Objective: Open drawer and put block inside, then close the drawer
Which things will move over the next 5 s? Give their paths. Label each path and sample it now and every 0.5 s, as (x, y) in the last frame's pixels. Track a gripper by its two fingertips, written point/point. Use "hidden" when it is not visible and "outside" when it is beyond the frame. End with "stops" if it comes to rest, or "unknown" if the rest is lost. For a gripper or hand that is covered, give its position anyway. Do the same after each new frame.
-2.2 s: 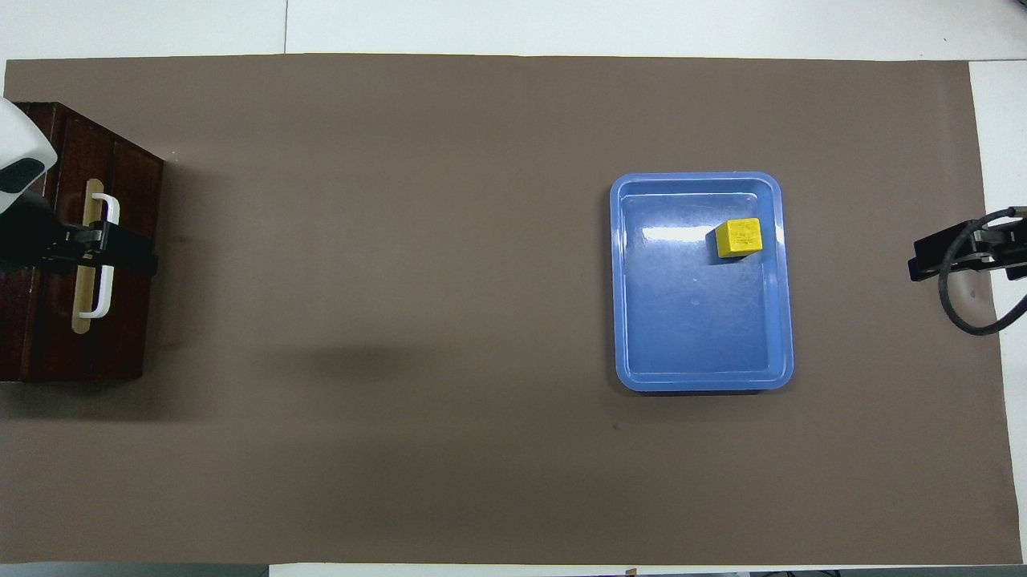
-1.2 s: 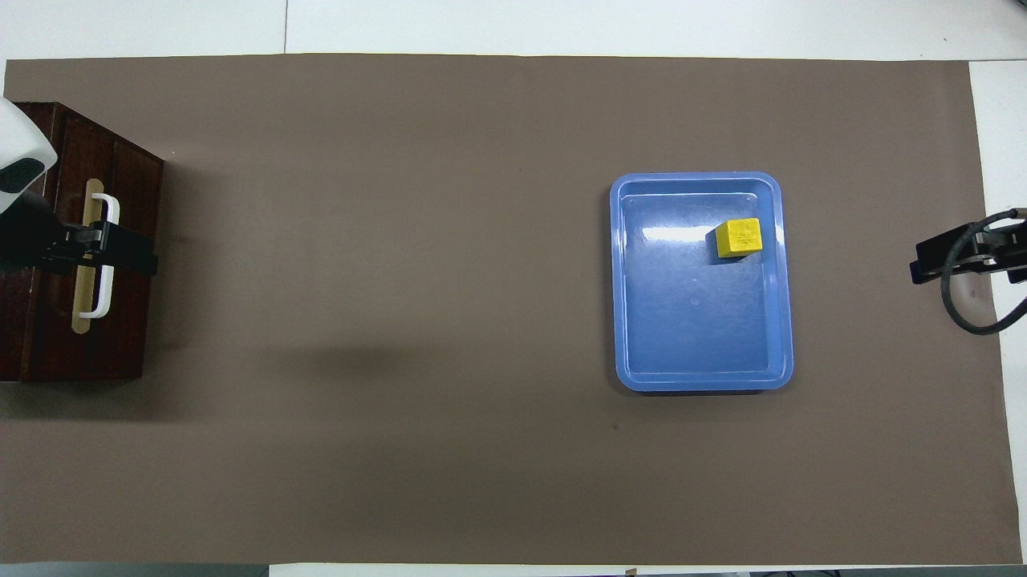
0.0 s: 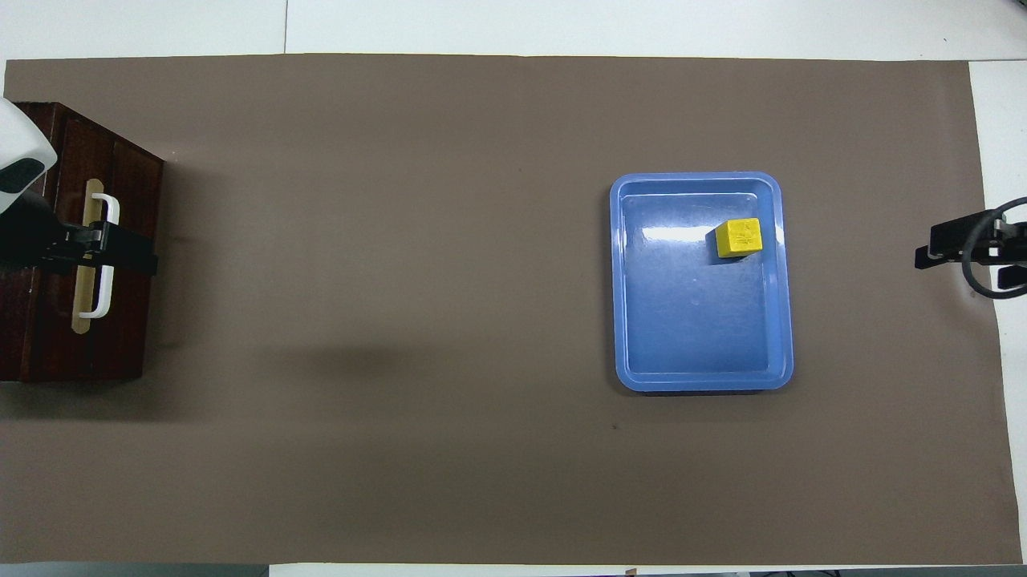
yellow block: (738, 239) (738, 239) (738, 239) (738, 239) (738, 239) (738, 239) (738, 239) (738, 239) (737, 233) (742, 223) (750, 212)
robot's right gripper: (965, 290)/(899, 256) (855, 280)/(831, 220) (813, 277)/(797, 219) (785, 272)/(771, 217) (773, 253)/(760, 198) (762, 250)/(748, 197) (759, 251)/(746, 197) (758, 251)/(745, 199) (749, 243)/(742, 211) (747, 235)/(740, 203) (765, 226)/(755, 189)

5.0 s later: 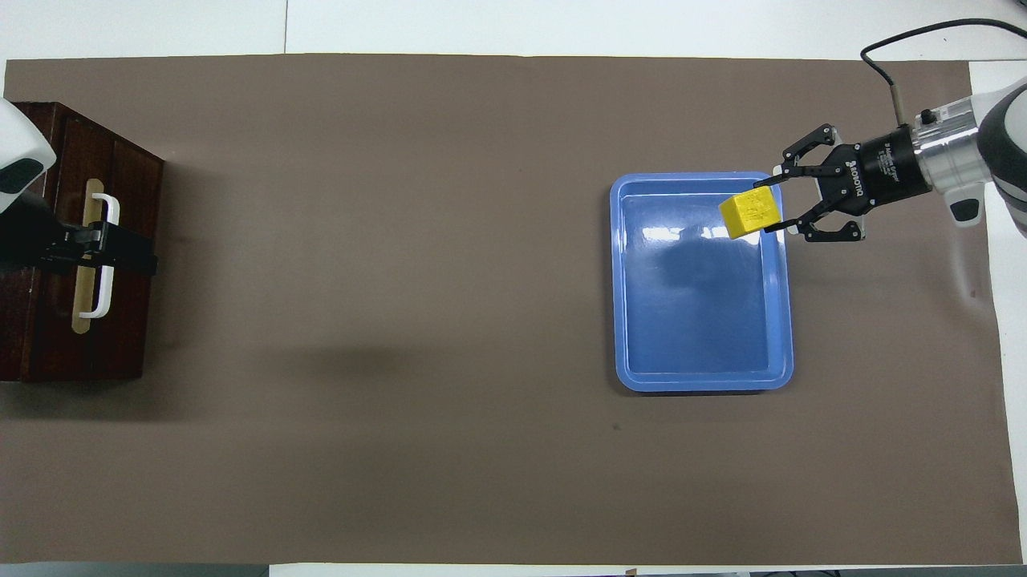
wooden drawer with white handle: (51, 247) (51, 247) (51, 247) (51, 247) (51, 247) (51, 247) (51, 247) (51, 247) (51, 247) (63, 247) (89, 247)
robot's left gripper: (147, 261)/(65, 261) (145, 261)/(62, 261) (145, 261)/(61, 261) (175, 263)/(92, 258) (180, 251)/(97, 243) (195, 258)/(111, 244) (202, 250)/(124, 239) (180, 251)/(104, 245) (175, 253)/(101, 245) (186, 251)/(114, 242) (250, 251)/(182, 235)

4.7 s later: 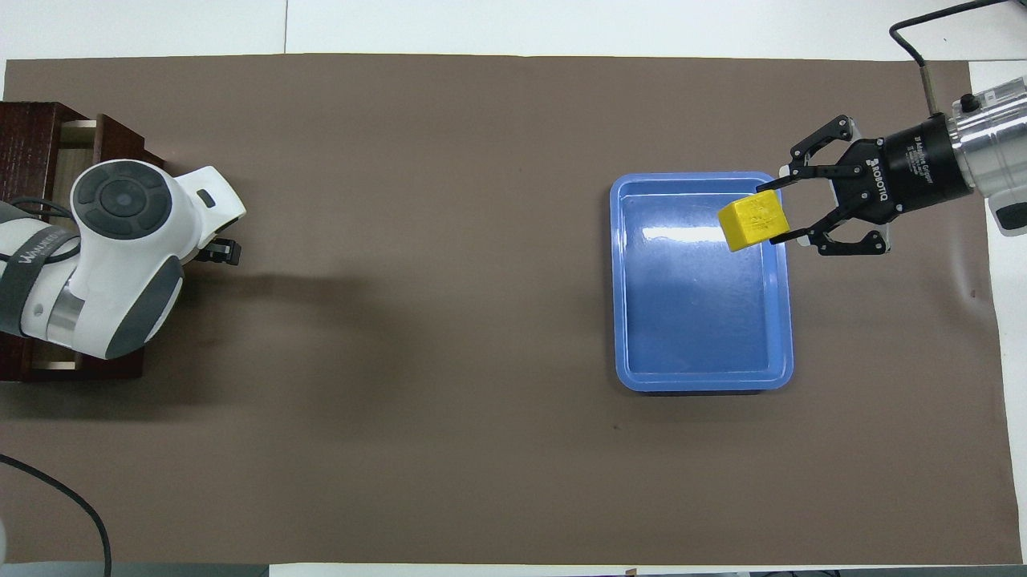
yellow block: (753, 220) (753, 220) (752, 220) (740, 219) (633, 208) (508, 209) (481, 229) stops
wooden drawer with white handle: (74, 247) (100, 247) (116, 247) stops
robot's left gripper: (211, 250)/(141, 238) (261, 253)/(194, 236) (262, 242)/(192, 227) (332, 211)/(255, 228) (437, 188)/(398, 256) (452, 178)/(449, 255) (447, 162)/(447, 237) (456, 186)/(454, 260) (471, 203)/(466, 277) (468, 202)/(464, 267) (467, 208)/(464, 251)
robot's right gripper: (771, 237)/(759, 193) (772, 237)/(760, 193) (772, 237)/(760, 193) (763, 236)/(751, 192) (614, 213)/(612, 169) (515, 228)/(520, 185) (490, 251)/(494, 208) stops

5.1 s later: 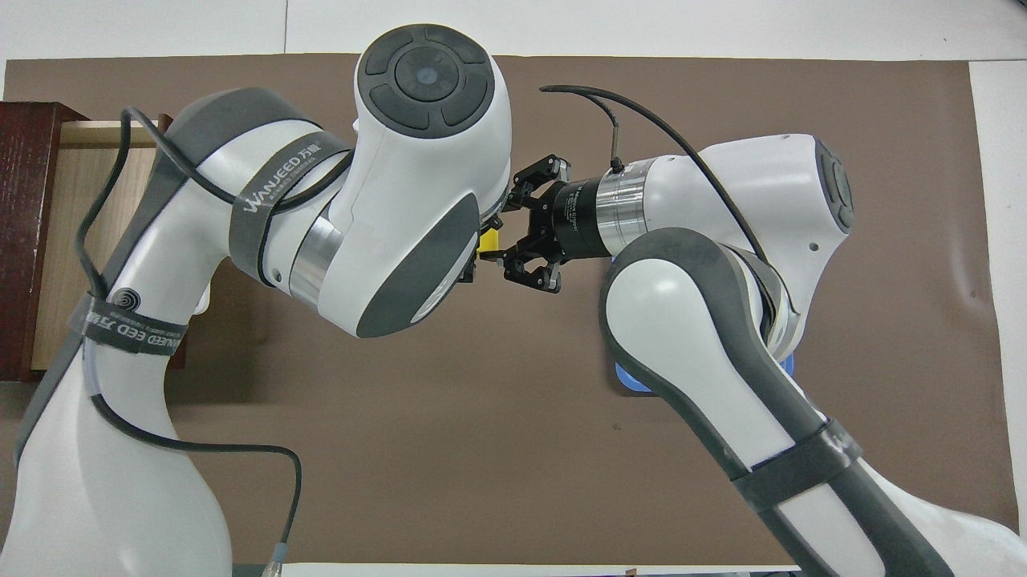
yellow block: (477, 234) (471, 231) (425, 214) (276, 157) (172, 155) (107, 176) (124, 205) (132, 216) (135, 228) (135, 228) hidden
robot's left gripper: (467, 208)/(464, 251) (464, 206)/(462, 249) (420, 191)/(418, 233) (262, 129)/(258, 175) (110, 131)/(102, 176) (91, 157)/(84, 197) (119, 185)/(112, 224) (133, 201)/(128, 238) (121, 181)/(113, 247) (178, 165)/(160, 237) (192, 203)/(176, 269)
robot's right gripper: (488, 252)/(492, 209) (489, 255)/(498, 201) (560, 228)/(576, 157) (730, 208)/(731, 130) (871, 245)/(819, 188) (1014, 249)/(925, 239) outside/(956, 261) (1010, 267)/(920, 265) (1000, 271)/(911, 273) stops

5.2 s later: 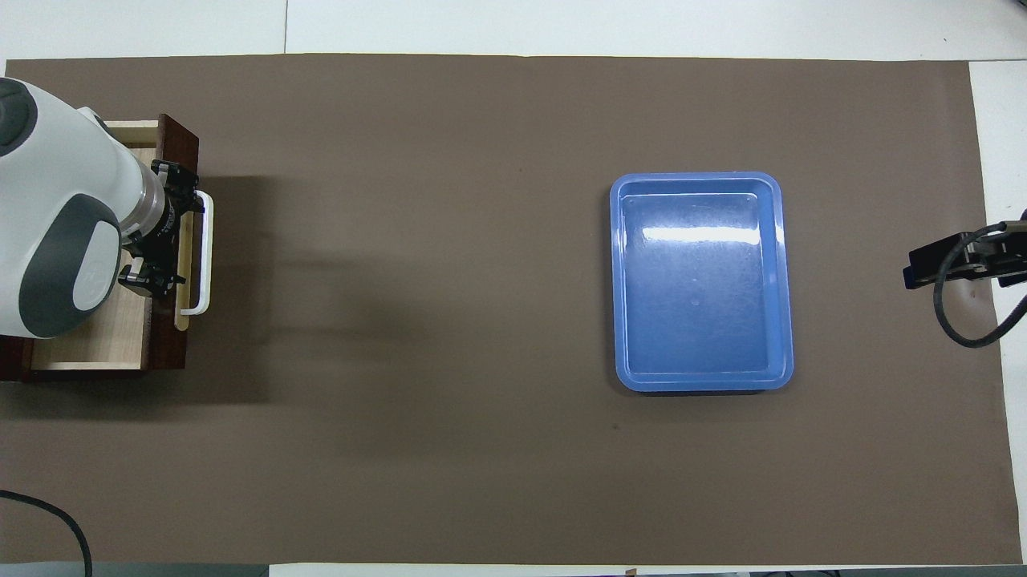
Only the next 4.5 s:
wooden drawer with white handle: (116, 247) (106, 248) (77, 248) (56, 247) stops
robot's left gripper: (192, 207)/(175, 272) (180, 212)/(161, 275) (131, 205)/(108, 269) (83, 203)/(58, 267) (86, 205)/(58, 268) (117, 208)/(61, 268) (120, 246)/(38, 274) (128, 251)/(45, 274) (165, 257)/(84, 268) (176, 273)/(96, 274)

